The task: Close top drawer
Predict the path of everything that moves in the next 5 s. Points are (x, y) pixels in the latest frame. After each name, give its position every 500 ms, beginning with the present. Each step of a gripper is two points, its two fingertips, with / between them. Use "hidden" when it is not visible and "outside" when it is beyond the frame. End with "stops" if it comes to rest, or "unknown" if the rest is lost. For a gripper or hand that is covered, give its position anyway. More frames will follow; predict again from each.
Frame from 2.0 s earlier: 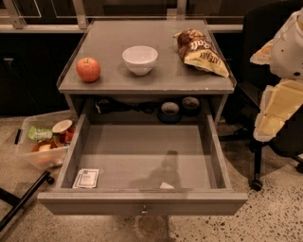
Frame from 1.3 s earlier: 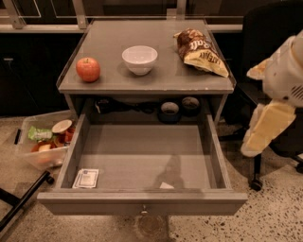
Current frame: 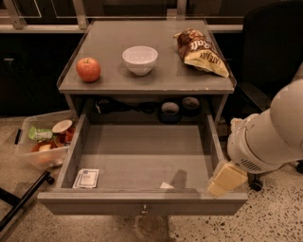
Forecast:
gray wooden drawer: (144, 152) (144, 152) (144, 152) (144, 152) (144, 152) (144, 152) (144, 149) (144, 143) (145, 134) (145, 128) (145, 128)
robot gripper with yellow fingers: (232, 121)/(211, 194) (223, 133)/(204, 207) (205, 143)/(200, 215) (190, 148)/(198, 217) (186, 148)/(197, 214) (183, 145)/(194, 209) (182, 144)/(191, 199) (181, 147)/(187, 185) (178, 149)/(181, 169) (177, 149)/(177, 157) (176, 147)/(176, 155)

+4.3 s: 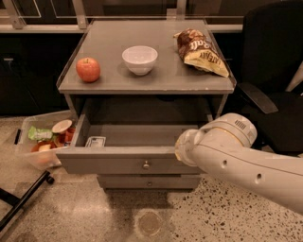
gray wooden drawer: (145, 128) (145, 128) (145, 128) (145, 128) (145, 128) (145, 128) (145, 128) (145, 128) (145, 127) (145, 125) (145, 120)
robot gripper with yellow fingers: (177, 149)/(178, 157) (176, 148)/(176, 156) (175, 148)/(175, 156) (175, 147)/(175, 157) (179, 134)/(174, 168) (183, 120)/(173, 177) (184, 114)/(172, 173) (182, 108)/(170, 164) (178, 109)/(168, 159) (174, 113)/(167, 154) (171, 117)/(167, 144)

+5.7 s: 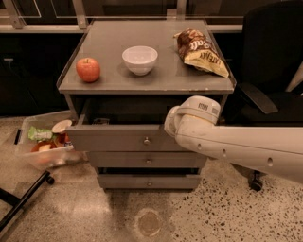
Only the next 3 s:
robot gripper with yellow fingers: (168, 124)/(167, 130) (168, 133)/(167, 140) (167, 137)/(166, 143) (165, 137)/(165, 143) (163, 137)/(163, 143) (162, 136)/(162, 142) (161, 133)/(158, 149)

